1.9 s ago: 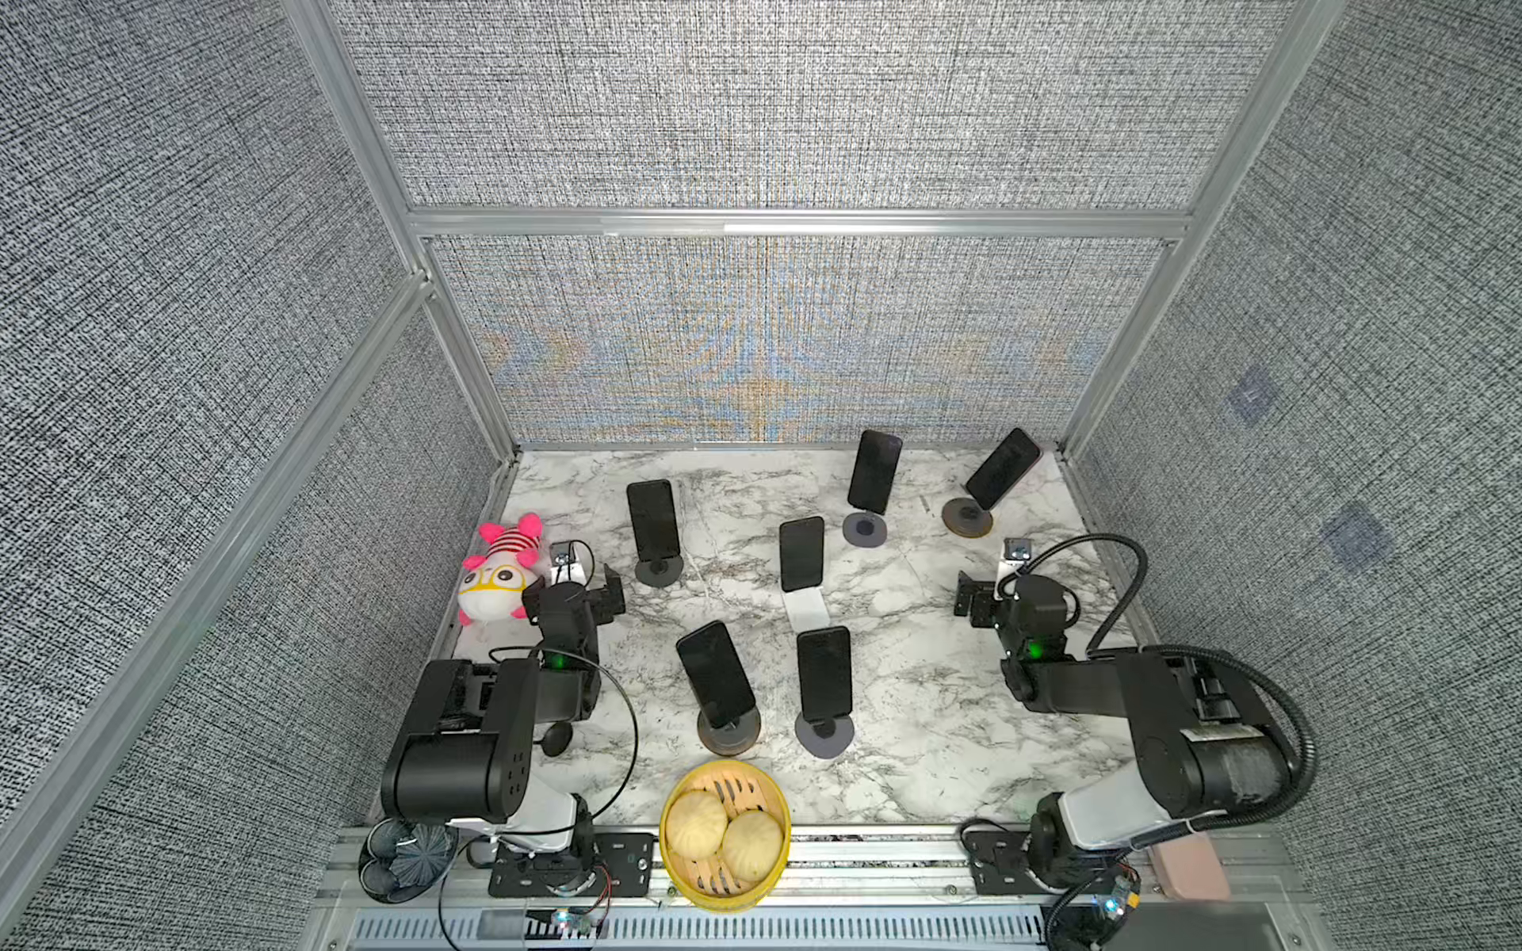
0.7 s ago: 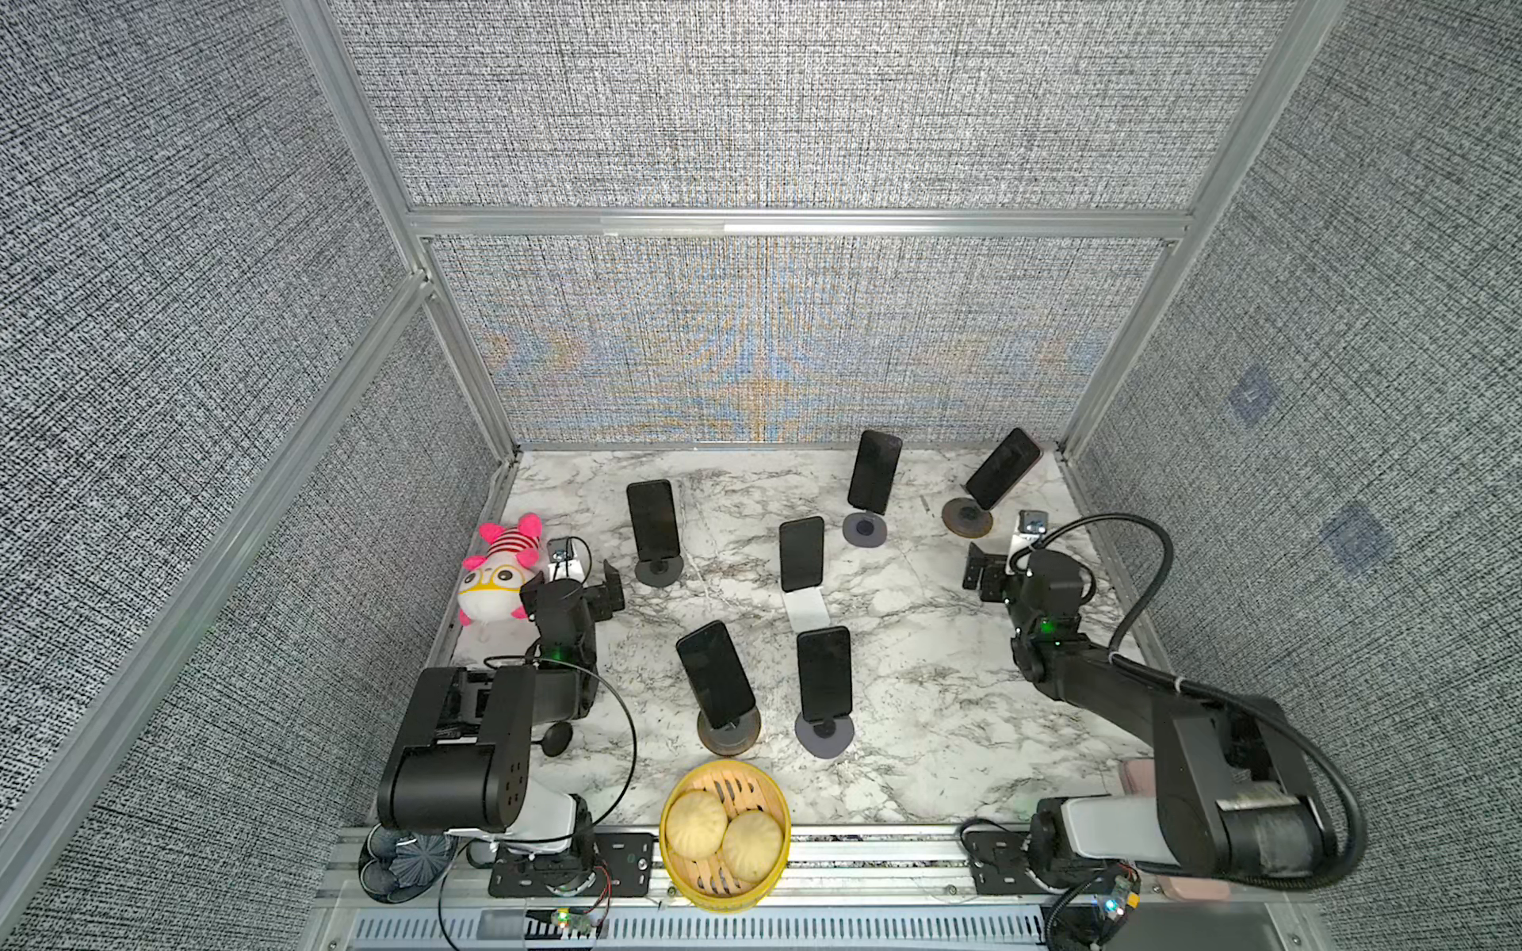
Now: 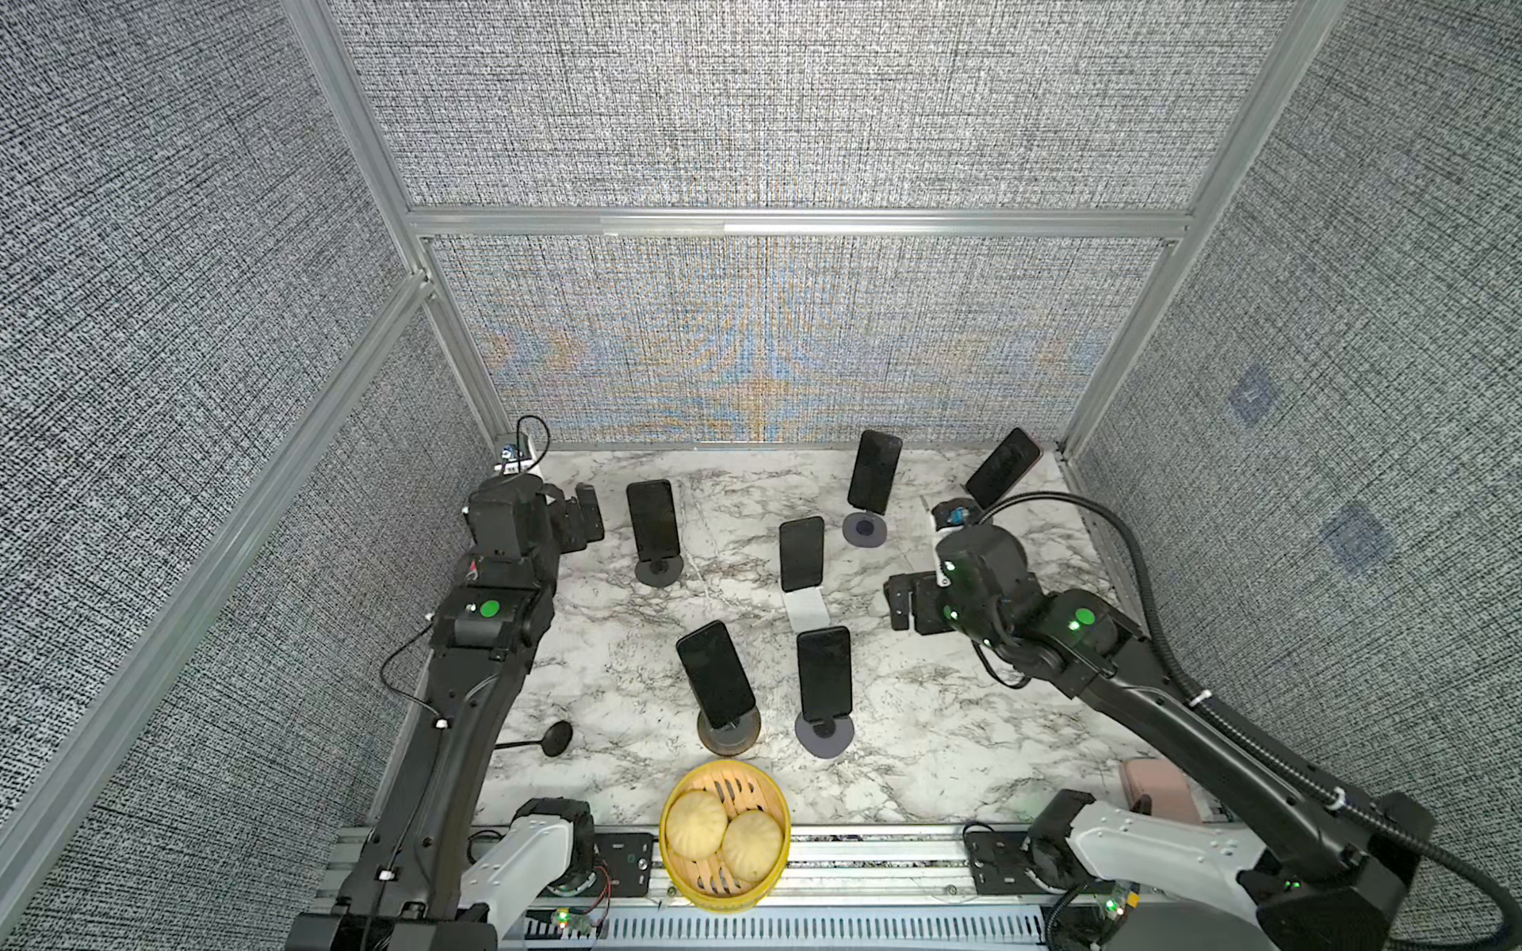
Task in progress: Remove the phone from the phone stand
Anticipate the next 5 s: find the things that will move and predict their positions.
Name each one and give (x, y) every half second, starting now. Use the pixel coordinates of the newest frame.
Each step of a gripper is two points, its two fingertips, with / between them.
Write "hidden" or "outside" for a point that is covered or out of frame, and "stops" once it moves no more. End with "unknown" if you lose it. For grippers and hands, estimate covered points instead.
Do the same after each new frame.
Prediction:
black smartphone: (823, 673) (823, 673) (823, 673) (823, 673) (823, 673) (823, 667) (849, 637) (937, 609) (973, 617) (973, 613) (971, 602)
robot's left gripper: (506, 501)/(582, 488) (540, 538)/(609, 531) (538, 535)/(608, 528) (534, 534)/(605, 527) stops
robot's right gripper: (888, 585)/(953, 578) (816, 646)/(884, 630) (792, 658)/(858, 644) (788, 648)/(850, 638) (792, 648)/(844, 640) (797, 646)/(844, 638) (821, 608)/(868, 603) (924, 570)/(970, 571) (951, 582)/(990, 585) (947, 588)/(985, 589) (946, 577)/(983, 577)

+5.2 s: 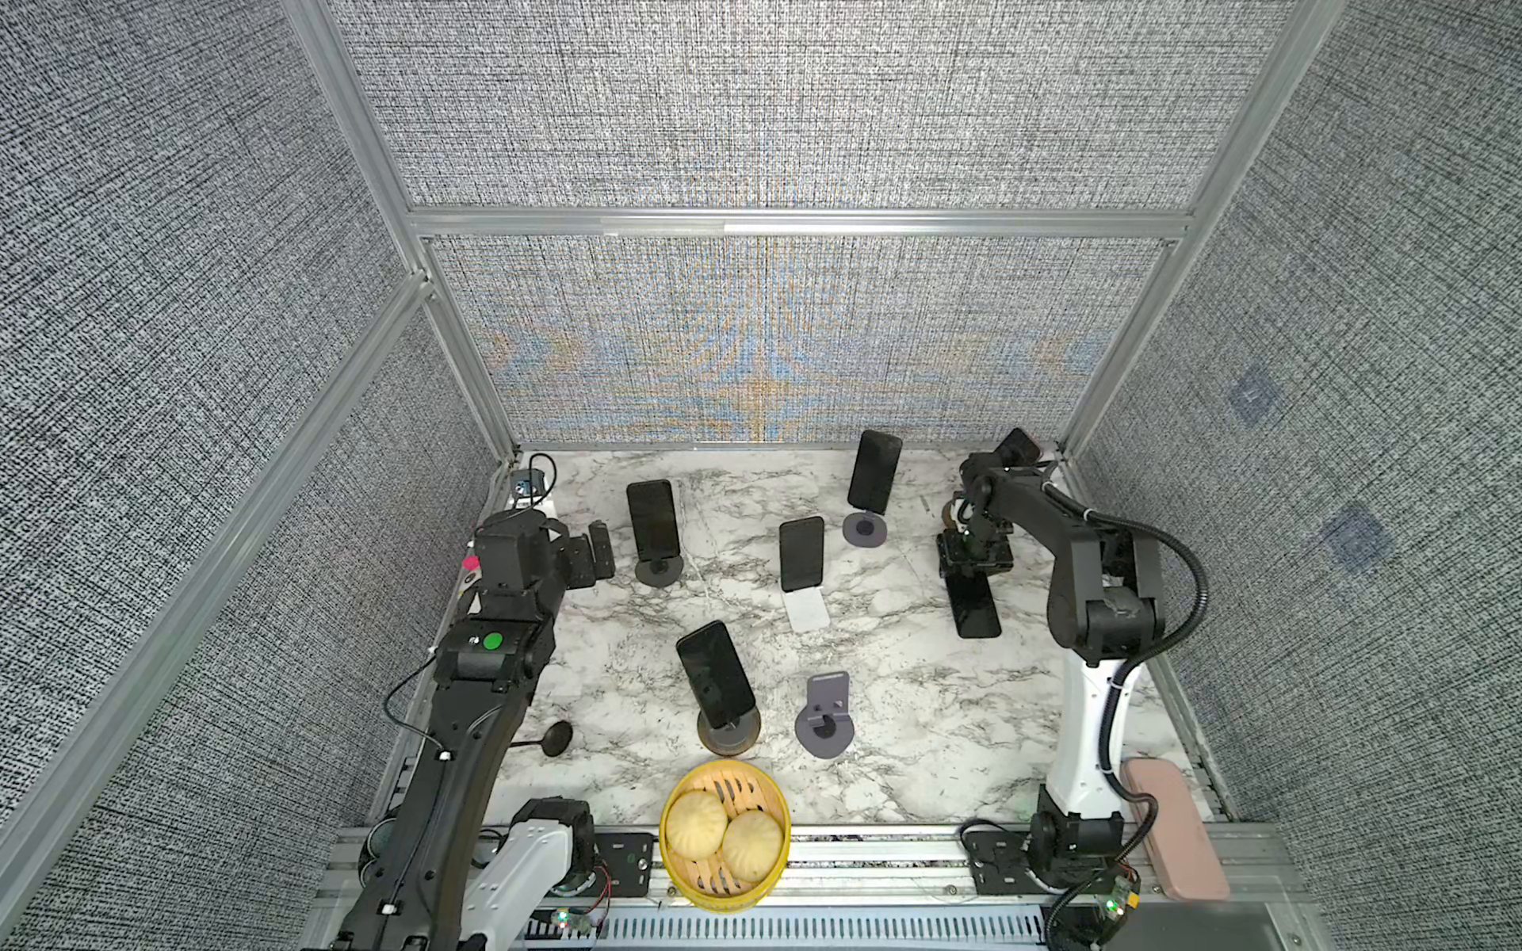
robot's right gripper: (945, 575)/(982, 575) (942, 575)/(988, 575) (947, 565)/(998, 562) (886, 558)/(945, 544) (762, 610)/(820, 583) (688, 670)/(749, 638) (676, 666)/(738, 637) (677, 659)/(731, 632) (683, 653)/(729, 629) (691, 647)/(734, 625) (695, 631)/(738, 610)

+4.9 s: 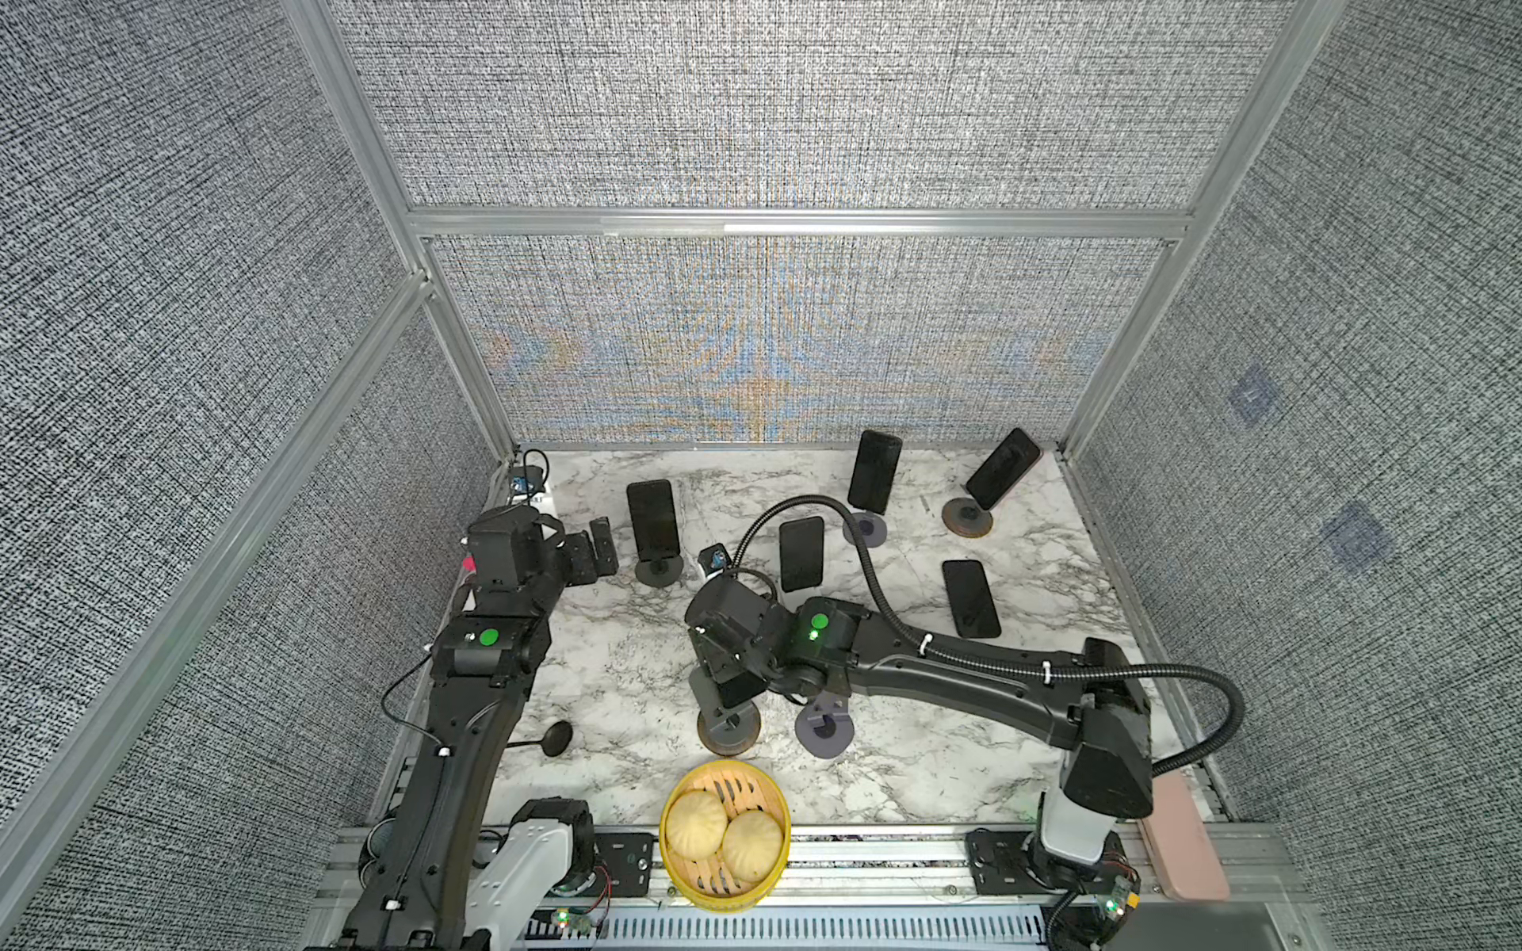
black smartphone: (728, 656) (747, 621) (818, 585) (890, 582) (942, 599) (942, 606) (932, 606) stops
robot's right gripper: (698, 635)/(741, 615) (716, 594)/(761, 576) (788, 549)/(833, 537) (867, 539)/(913, 534) (922, 565)/(966, 565) (915, 578)/(955, 577) (907, 579)/(945, 578) stops

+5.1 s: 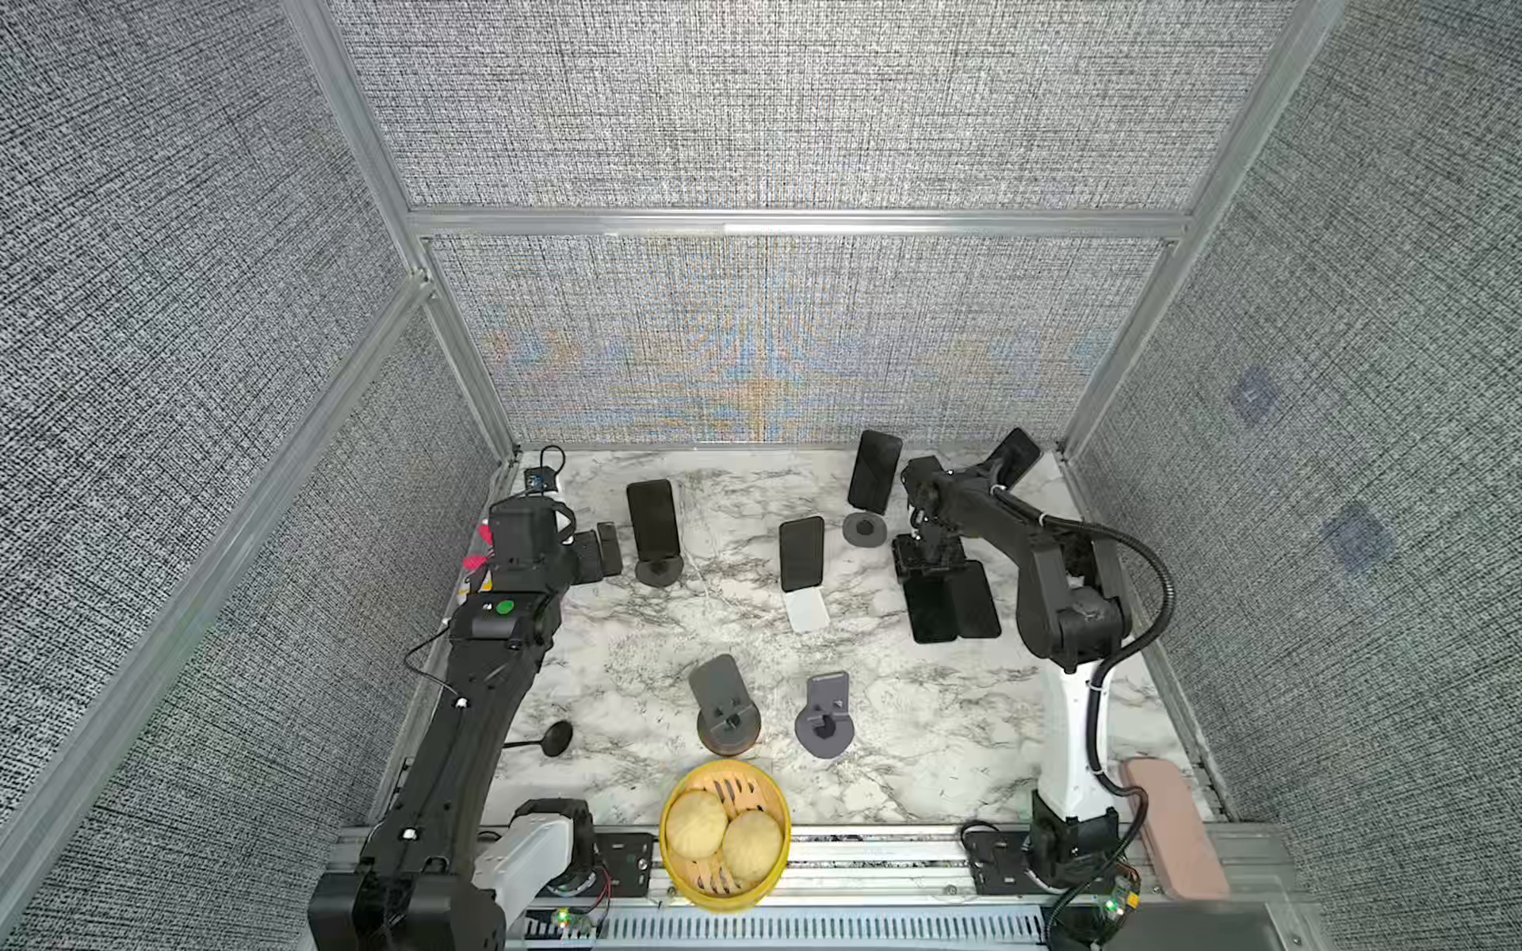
robot's left gripper: (542, 539)/(609, 531) (542, 539)/(609, 531) (542, 539)/(609, 531) (541, 539)/(609, 530) (541, 538)/(609, 530) (541, 539)/(609, 530) (541, 539)/(609, 530) (548, 538)/(615, 530) (645, 536)/(705, 548) (746, 528)/(802, 552) (757, 521)/(812, 543)
robot's right gripper: (903, 579)/(939, 577) (903, 579)/(939, 577) (901, 578)/(942, 577) (895, 570)/(939, 567) (868, 594)/(891, 592) (884, 595)/(907, 594) (885, 581)/(910, 580) (917, 543)/(946, 544) (1013, 490)/(1039, 498) (1017, 470)/(1033, 476) (1011, 464)/(1023, 469)

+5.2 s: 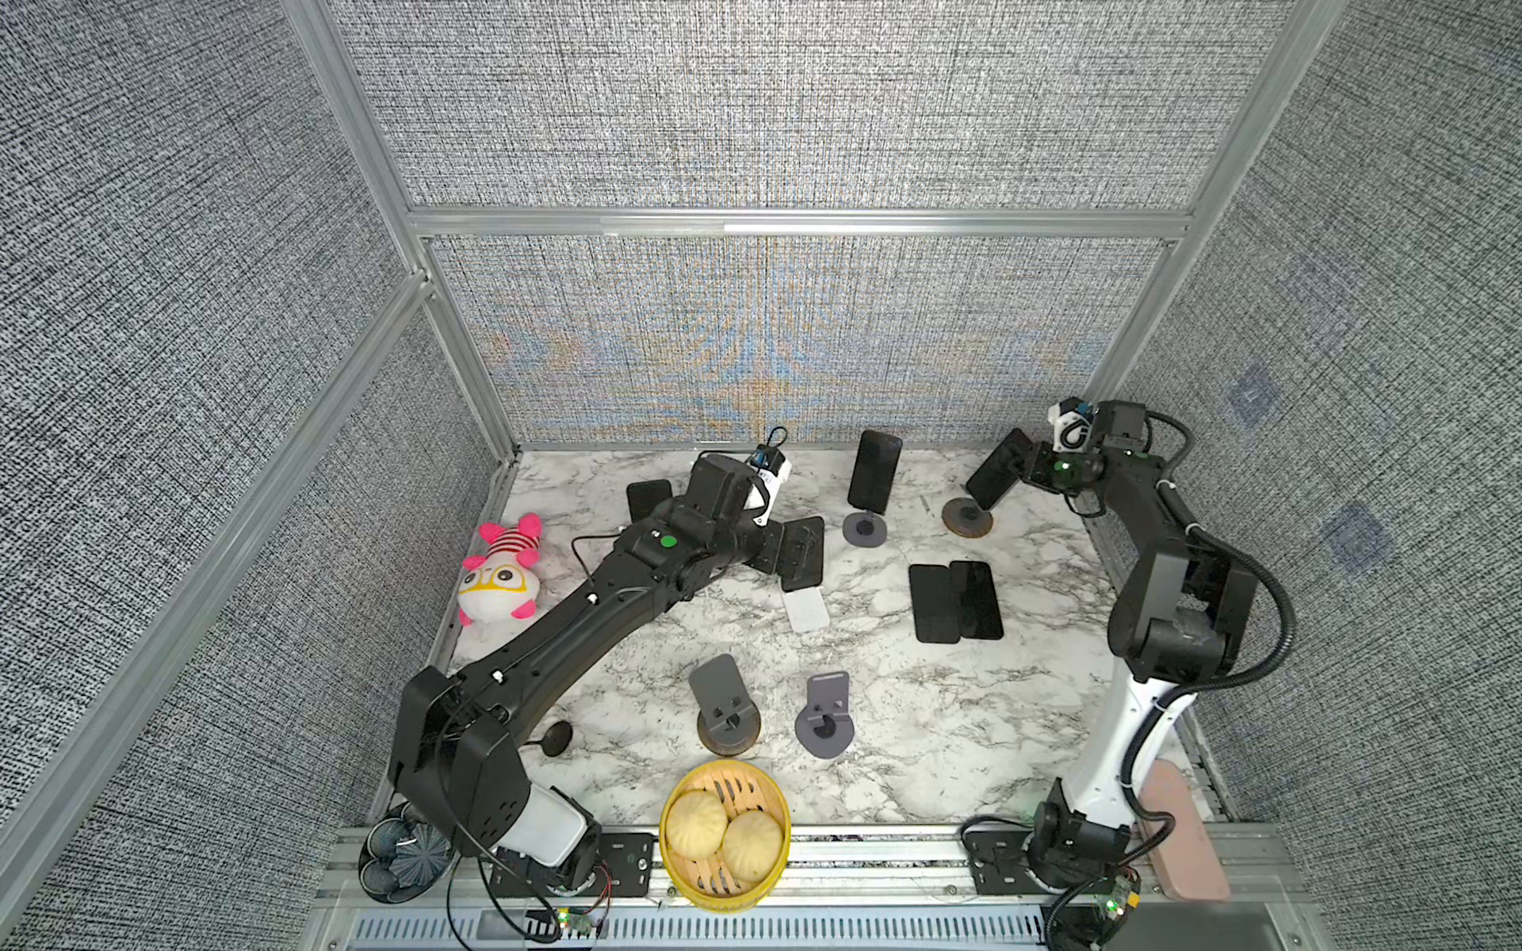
black smartphone: (1001, 468) (1006, 464) (1005, 465) (968, 503) (936, 537) (931, 537) (927, 537) (914, 547) (897, 571) (892, 586) (892, 592)
robot's left gripper: (761, 520)/(816, 542) (763, 526)/(819, 548) (778, 528)/(833, 554) (862, 536)/(908, 583) (891, 547)/(937, 591) (899, 547)/(935, 577) (897, 551)/(934, 578) (885, 544)/(930, 558) (870, 580)/(915, 585) (876, 589)/(919, 594) (876, 594)/(919, 598)
robot's right gripper: (1011, 463)/(1020, 467) (1015, 463)/(1019, 464) (1022, 457)/(1026, 459) (952, 522)/(956, 523) (933, 545)/(936, 546) (928, 542)/(931, 542) (920, 540)/(932, 543) (972, 546)/(1003, 560) (999, 551)/(1034, 572) (1011, 556)/(1045, 578) (1013, 558)/(1049, 580)

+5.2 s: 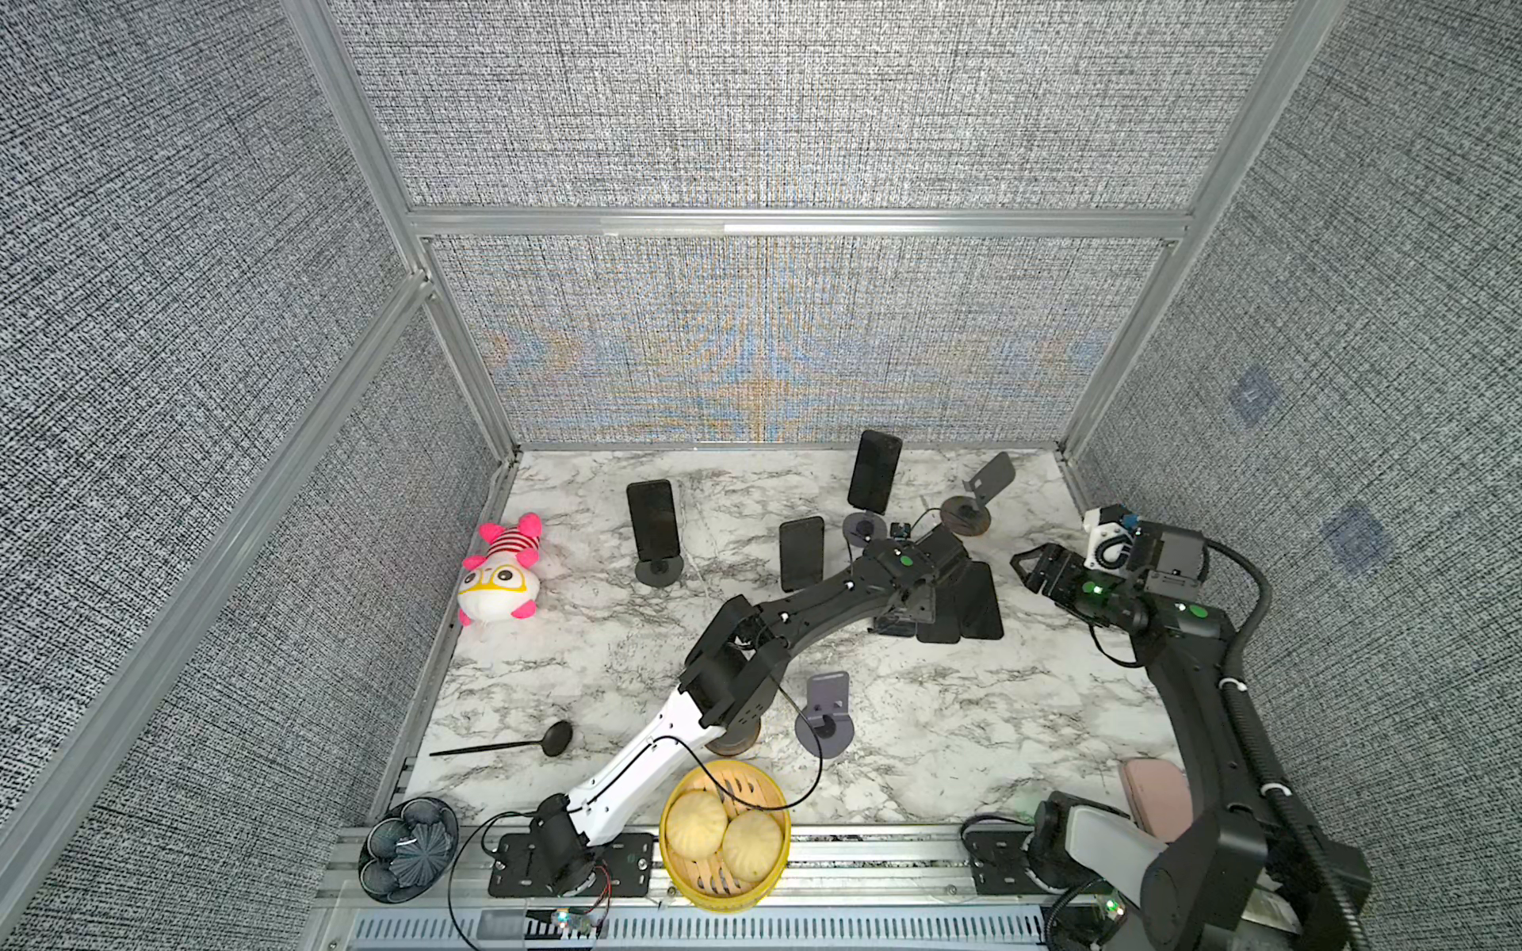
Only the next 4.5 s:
robot's left gripper: (875, 599)/(917, 603) (870, 601)/(912, 604) (871, 599)/(912, 601) (871, 603)/(919, 605) (872, 594)/(923, 596) (872, 533)/(933, 545) (770, 501)/(832, 503) (661, 523)/(726, 528) (630, 536)/(694, 530) (627, 534)/(688, 525)
robot's right gripper: (1013, 559)/(1049, 580) (1014, 560)/(1050, 582) (1015, 561)/(1051, 582) (1015, 561)/(1051, 582) (1013, 563)/(1049, 585) (989, 551)/(1029, 567) (915, 532)/(966, 536) (864, 481)/(923, 489) (857, 464)/(911, 478) (853, 452)/(906, 467)

